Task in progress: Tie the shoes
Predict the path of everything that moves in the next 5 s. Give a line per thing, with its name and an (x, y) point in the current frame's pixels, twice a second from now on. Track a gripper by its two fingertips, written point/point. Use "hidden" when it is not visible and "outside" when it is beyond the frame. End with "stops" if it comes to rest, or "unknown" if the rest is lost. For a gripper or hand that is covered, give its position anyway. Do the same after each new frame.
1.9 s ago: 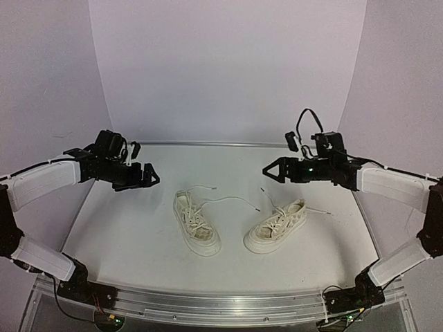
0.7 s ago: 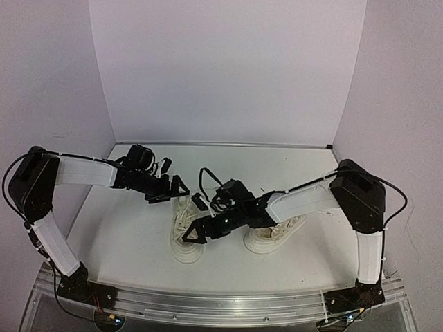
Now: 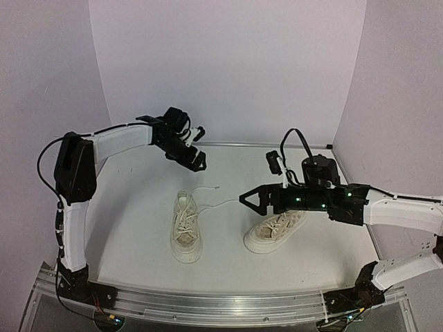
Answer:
white shoelace: (198, 210) (198, 210) (198, 210) (198, 209) (194, 202) (192, 201) (191, 205) (190, 205) (186, 205) (178, 206) (166, 210)
left gripper: (206, 169)/(197, 169) (210, 182)/(203, 181) (213, 192)/(209, 190) (209, 187)/(208, 186) (196, 149)/(194, 147) (178, 138)/(177, 136) (164, 155)/(162, 154) (156, 157)/(155, 156) (150, 165)/(149, 163) (141, 180)/(141, 177) (133, 184)/(133, 181)
right gripper: (239, 200)/(242, 196) (243, 205)/(246, 201) (246, 208)/(249, 205) (247, 208)/(248, 204) (250, 210)/(243, 202) (254, 207)/(244, 201) (256, 209)/(248, 206) (255, 211)/(250, 209) (235, 199)/(234, 197) (183, 169)/(184, 167) (137, 188)/(137, 186)

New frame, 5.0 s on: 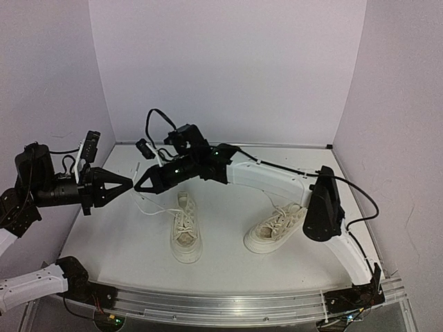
cream canvas sneaker: (186, 229) (186, 229) (186, 229) (186, 229) (186, 229) (186, 229) (191, 228) (197, 228) stops
white shoelace: (166, 210) (166, 207) (178, 209) (193, 211) (199, 219) (201, 219) (203, 213) (205, 208) (191, 207) (175, 211) (176, 220)
left gripper: (134, 185)/(133, 182) (128, 175)/(128, 172) (116, 180)/(115, 177) (105, 190)/(103, 188) (139, 220)/(138, 219) (163, 229)/(161, 227) (158, 207)/(157, 205) (154, 184)/(153, 182) (137, 179)/(136, 177) (124, 181)/(123, 179) (141, 198)/(140, 196)
right gripper: (134, 189)/(135, 187) (169, 183)/(170, 181) (229, 181)/(230, 179) (289, 180)/(289, 178) (269, 201)/(270, 199) (266, 198)/(267, 196) (270, 184)/(270, 182) (274, 170)/(274, 168) (211, 177)/(212, 175) (156, 187)/(158, 185) (186, 185)/(191, 182)

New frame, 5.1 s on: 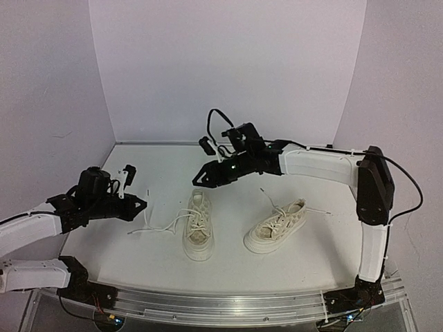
left gripper: (147, 205)/(147, 203) (151, 216)/(149, 216) (145, 214)/(143, 213) (152, 209)/(150, 208) (156, 212)/(154, 212) (160, 216)/(158, 216) (164, 220)/(162, 219) (167, 223)/(165, 221) (170, 222)/(168, 221) stops
right gripper: (193, 184)/(198, 181) (196, 207)/(201, 204) (207, 210)/(210, 207) (208, 211)/(210, 208) (210, 210)/(213, 207) (209, 209)/(212, 206) (208, 212)/(210, 209) (206, 217)/(209, 213) (204, 226)/(207, 222) (200, 224)/(202, 220) (200, 223)/(201, 221)

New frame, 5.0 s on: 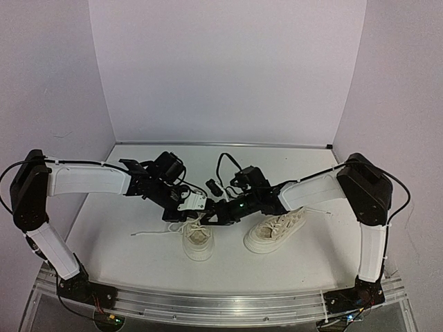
white shoelace: (183, 226) (183, 226) (183, 226) (183, 225) (184, 225) (184, 225) (192, 215) (201, 206) (204, 214) (204, 217) (204, 217)
left gripper: (171, 221)/(169, 220) (171, 221)/(169, 220) (180, 214)/(158, 215) (151, 223)/(136, 221) (146, 237)/(140, 233) (145, 237)/(142, 235) (144, 208)/(142, 207) (139, 179)/(138, 178) (121, 190)/(120, 189) (115, 200)/(114, 199) (118, 198)/(117, 197)
right gripper: (200, 223)/(201, 221) (201, 221)/(201, 219) (202, 220)/(202, 218) (207, 214)/(208, 212) (210, 216)/(210, 215) (210, 214)/(210, 212) (232, 206)/(232, 205) (261, 202)/(262, 200) (290, 216)/(291, 214) (299, 221)/(300, 219) (291, 220)/(292, 218)

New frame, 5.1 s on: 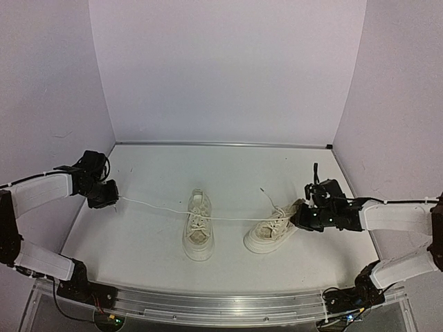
left gripper: (118, 198)/(117, 196) (135, 184)/(125, 184) (170, 218)/(157, 228) (170, 220)/(153, 229) (170, 224)/(151, 228) (174, 215)/(164, 216) (180, 207)/(178, 205) (186, 214)/(185, 213) stops
right gripper: (290, 220)/(291, 218) (276, 197)/(284, 199) (263, 188)/(268, 185) (261, 188)/(265, 185) (257, 187)/(261, 184) (255, 192)/(259, 188) (247, 198)/(251, 195) (203, 211)/(207, 208) (183, 209)/(189, 206) stops

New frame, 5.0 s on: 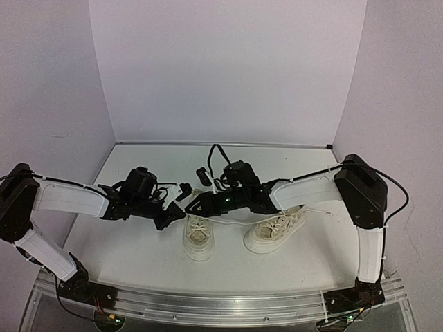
left gripper: (186, 216)/(185, 214) (186, 216)/(184, 215) (187, 213)/(186, 212) (190, 214)/(185, 205) (192, 216)/(185, 212) (197, 216)/(190, 212) (202, 215)/(196, 210) (204, 216)/(199, 212) (206, 217)/(202, 213) stops
right gripper: (185, 211)/(189, 208) (183, 208)/(188, 205) (187, 213)/(189, 211) (191, 209)/(192, 207) (197, 209)/(198, 207) (201, 209)/(202, 206) (205, 208)/(206, 206) (208, 208)/(209, 206) (210, 209)/(212, 206) (232, 202)/(233, 198) (259, 220)/(248, 216)

